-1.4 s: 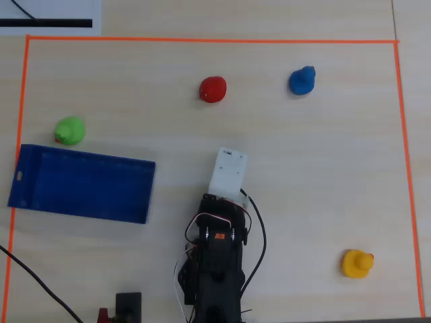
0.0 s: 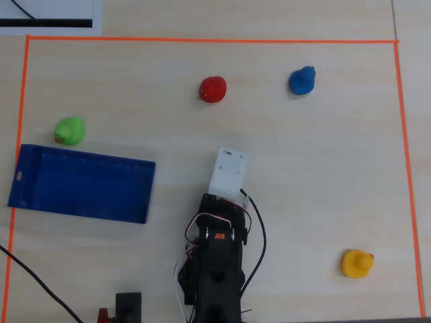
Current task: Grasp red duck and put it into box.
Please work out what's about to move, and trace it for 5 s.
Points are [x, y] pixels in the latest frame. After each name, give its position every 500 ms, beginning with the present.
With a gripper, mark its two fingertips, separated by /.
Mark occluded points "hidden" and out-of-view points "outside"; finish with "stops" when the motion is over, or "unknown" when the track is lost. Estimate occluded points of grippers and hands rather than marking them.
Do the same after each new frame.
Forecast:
gripper: [219, 201]/[217, 200] [219, 201]/[217, 200] [220, 199]/[218, 198] [223, 105]/[186, 87] [219, 100]/[187, 84] [228, 95]/[197, 79] [223, 94]/[193, 79] [223, 89]/[218, 86] [127, 132]/[121, 129] [83, 185]/[76, 183] [109, 130]/[98, 126]

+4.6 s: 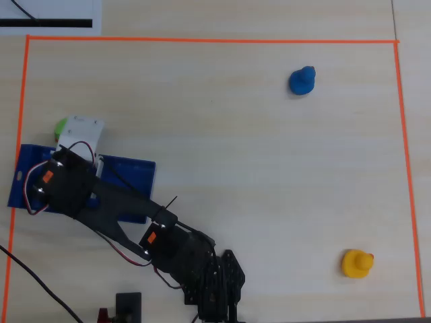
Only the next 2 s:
gripper: [83, 186]/[70, 184] [137, 100]/[136, 99] [206, 182]/[206, 182] [212, 203]/[212, 203] [216, 200]/[216, 200]

